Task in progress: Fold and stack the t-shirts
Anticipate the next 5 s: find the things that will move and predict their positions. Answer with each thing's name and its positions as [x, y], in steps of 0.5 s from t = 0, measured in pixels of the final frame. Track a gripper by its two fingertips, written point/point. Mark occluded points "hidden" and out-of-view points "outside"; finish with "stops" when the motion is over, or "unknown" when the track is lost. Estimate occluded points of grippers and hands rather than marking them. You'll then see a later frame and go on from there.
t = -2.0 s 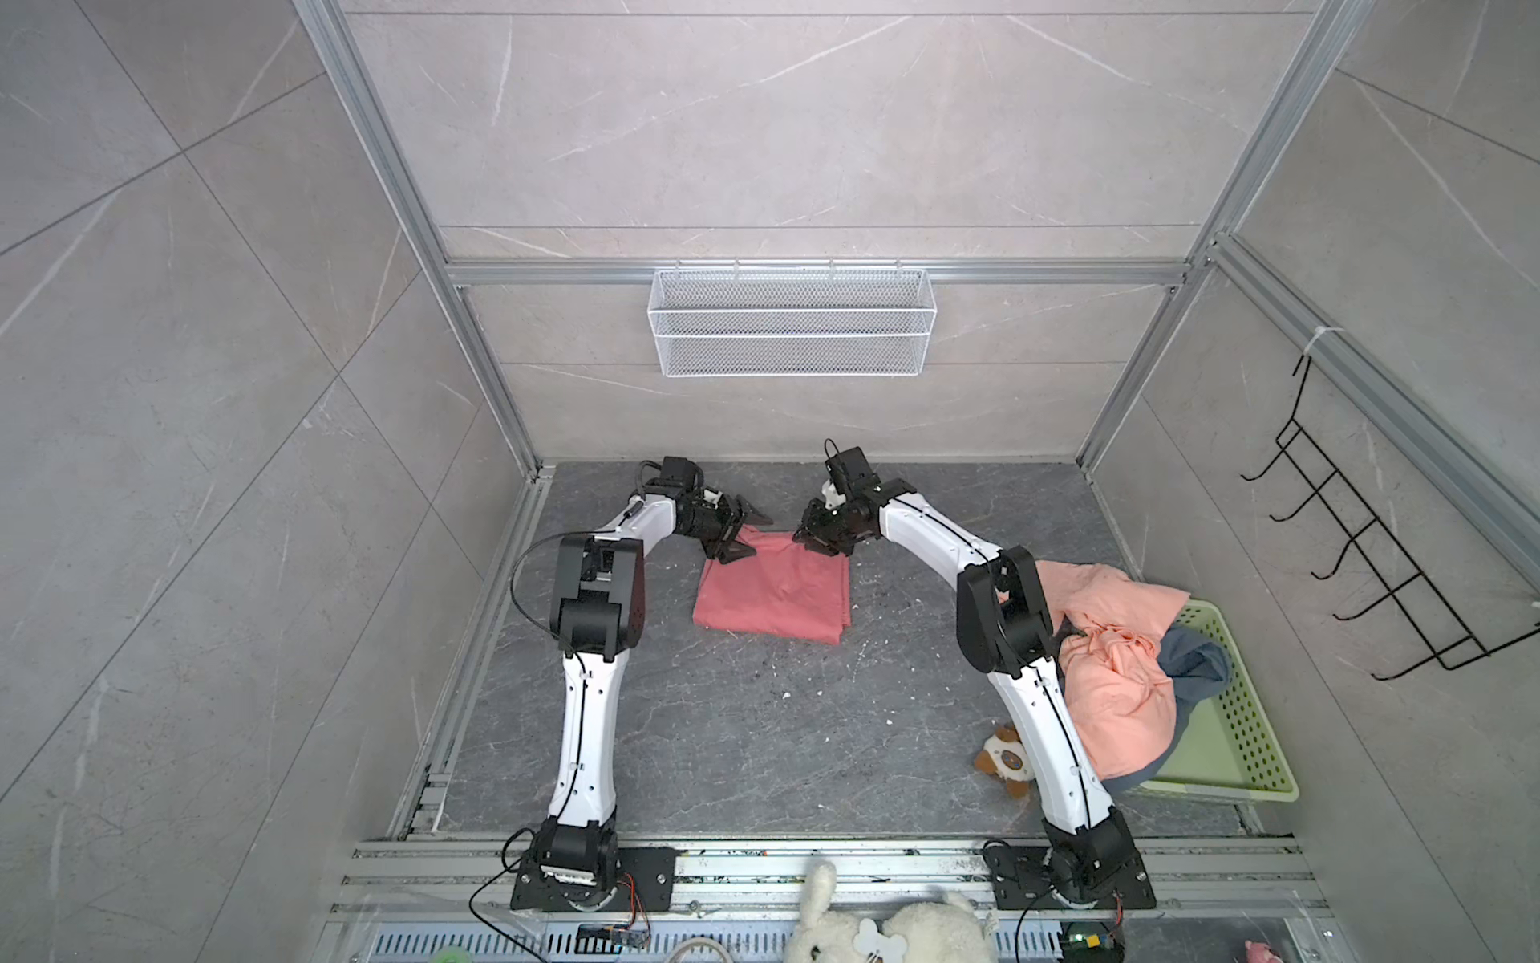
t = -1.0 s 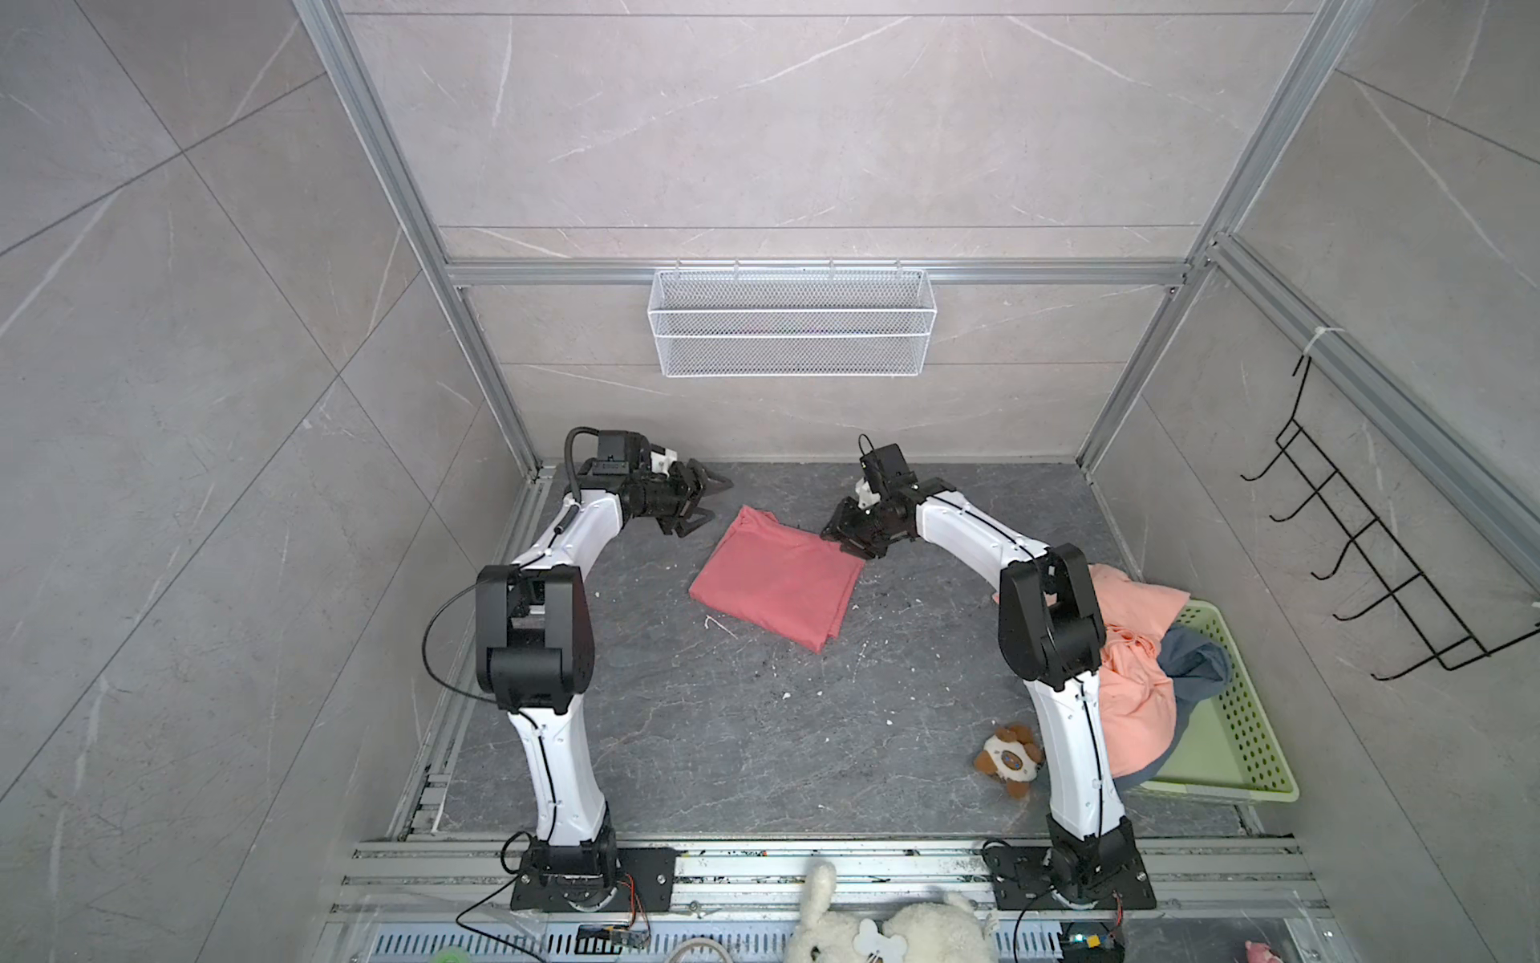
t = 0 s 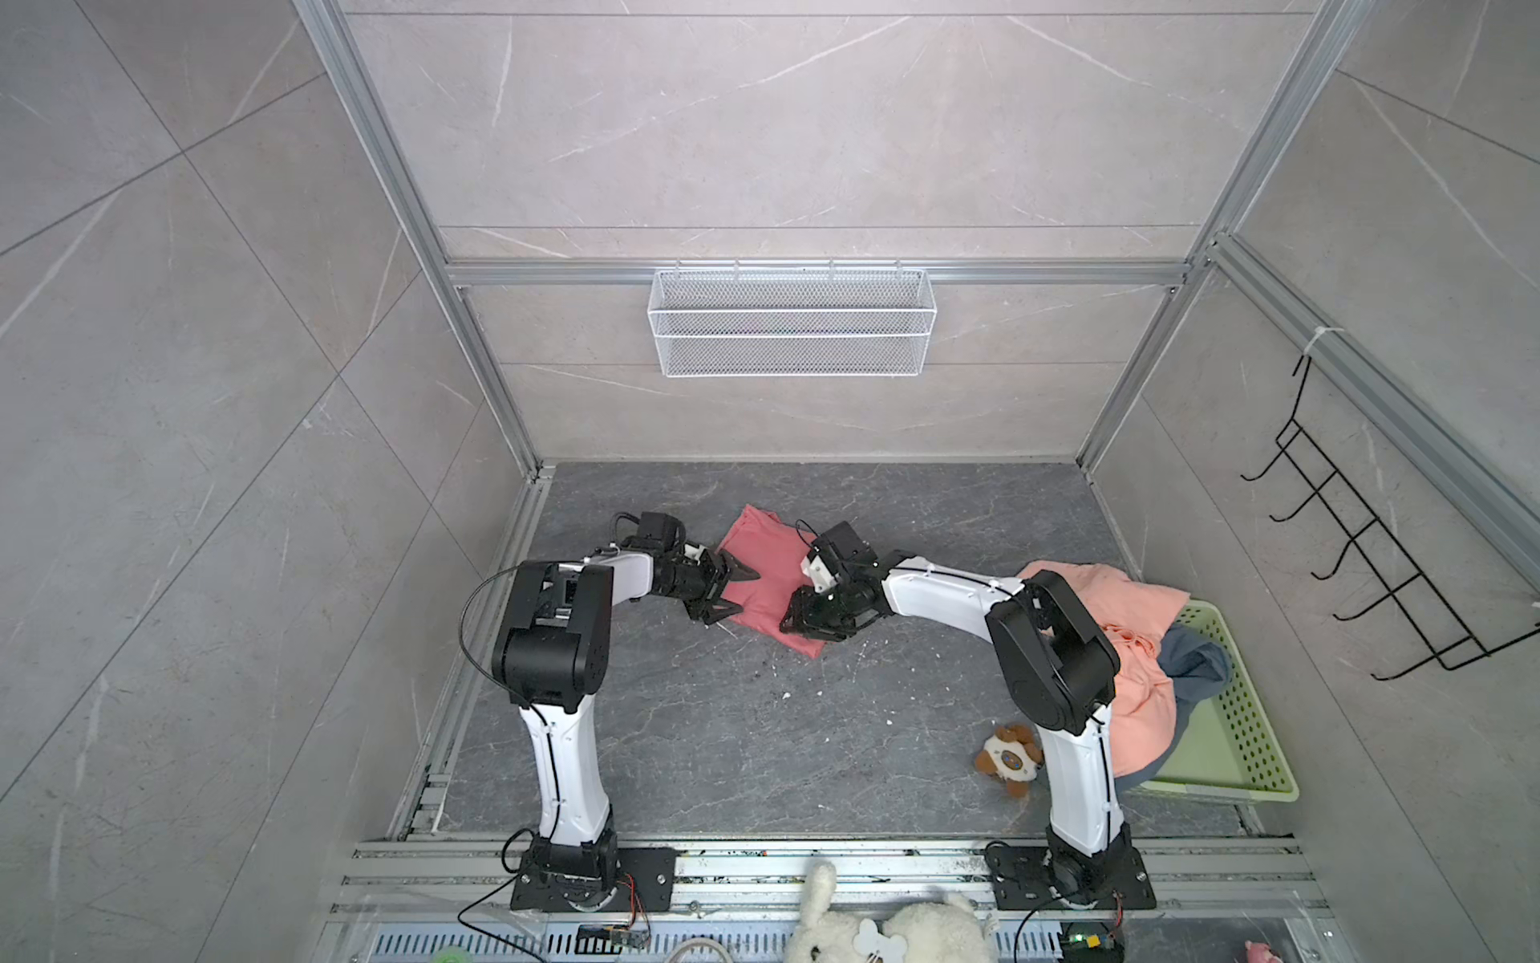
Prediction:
folded red t-shirt: [780, 575] [789, 578] [792, 580] [792, 580] [789, 580] [790, 583] [791, 586] [792, 587] [792, 587] [737, 583] [694, 582]
robot's left gripper: [743, 608]/[760, 579] [745, 603]/[759, 573] [748, 592]/[763, 562] [771, 614]/[784, 582] [710, 588]/[714, 555] [707, 582]/[713, 549] [739, 546]/[767, 528] [753, 553]/[794, 555] [750, 564]/[789, 572] [709, 573]/[748, 569] [650, 583]/[686, 565]
robot's right gripper: [780, 629]/[802, 634] [777, 658]/[798, 656] [783, 661]/[804, 659] [784, 662]/[805, 660] [784, 661]/[805, 659] [781, 658]/[806, 656] [825, 553]/[874, 571] [937, 553]/[994, 586] [1018, 599]/[1077, 644] [1015, 605]/[1076, 648] [989, 591]/[1050, 629]

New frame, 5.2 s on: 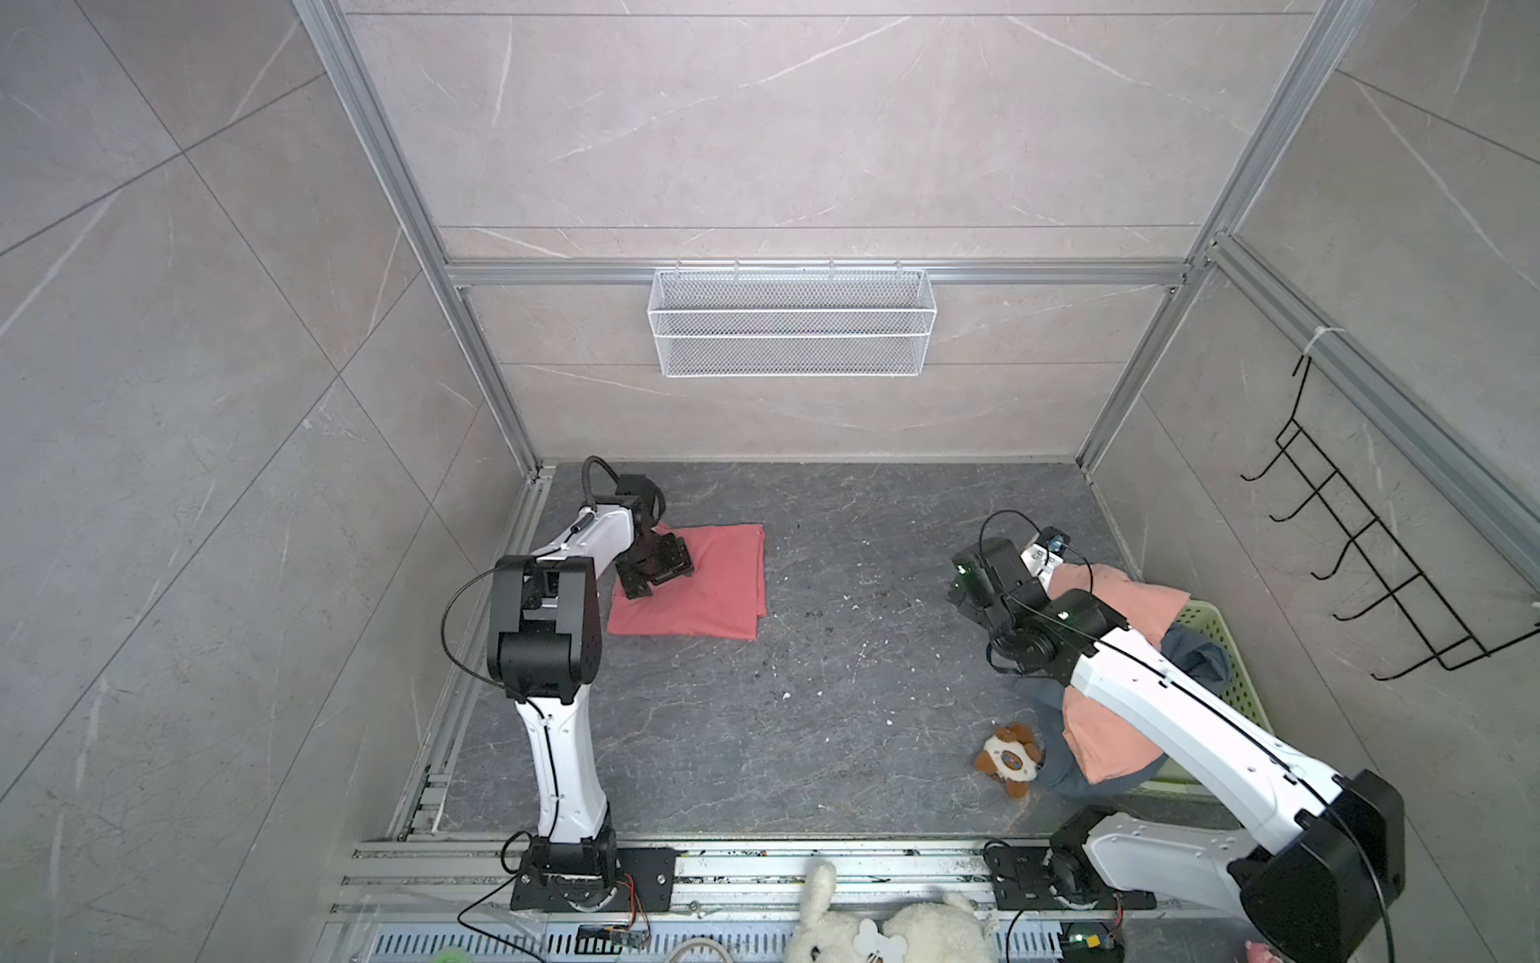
folded red t-shirt: [691, 583] [691, 583] [674, 583] [614, 611] [565, 633] [565, 635] [559, 649] [550, 678] [541, 708] stops
robot's left gripper: [654, 589]/[690, 572] [678, 577]/[718, 572] [663, 590]/[703, 585] [572, 637]/[615, 628] [554, 606]/[600, 592] [590, 579]/[629, 561] [593, 619]/[629, 594] [584, 648]/[618, 618] [577, 682]/[613, 649] [576, 679]/[613, 646] [563, 569]/[607, 539]
robot's right gripper: [970, 577]/[1029, 612] [939, 559]/[994, 592] [950, 559]/[1005, 594] [954, 560]/[1009, 595] [956, 559]/[1012, 594] [960, 555]/[1016, 590] [964, 563]/[1019, 598] [964, 563]/[1019, 599] [965, 567]/[1020, 602] [969, 574]/[1025, 610] [986, 571]/[1045, 605]

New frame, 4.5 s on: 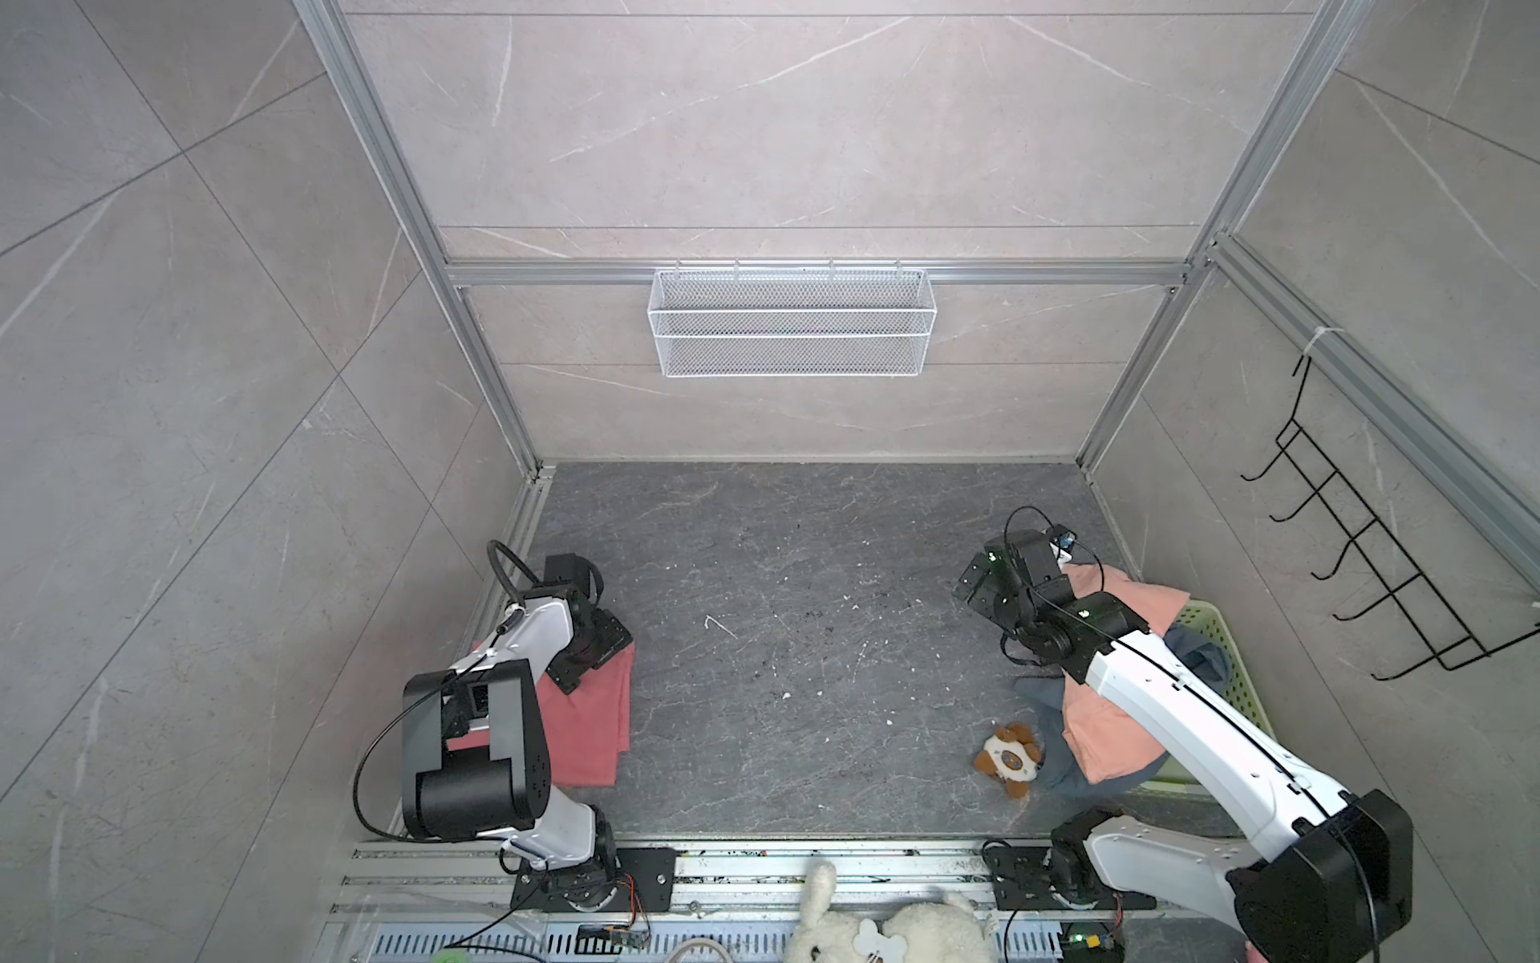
robot's left gripper: [576, 678]/[613, 646] [563, 569]/[607, 539] [640, 521]/[694, 506] [641, 530]/[701, 519] [565, 593]/[627, 578] [564, 624]/[622, 610] stops
robot's right gripper: [969, 574]/[1025, 610] [987, 571]/[1045, 605] [1056, 544]/[1128, 573] [1048, 539]/[1117, 567] [1035, 577]/[1099, 604] [1021, 597]/[1084, 618] [1007, 600]/[1069, 616] [983, 592]/[1042, 599] [973, 591]/[1031, 595] stops

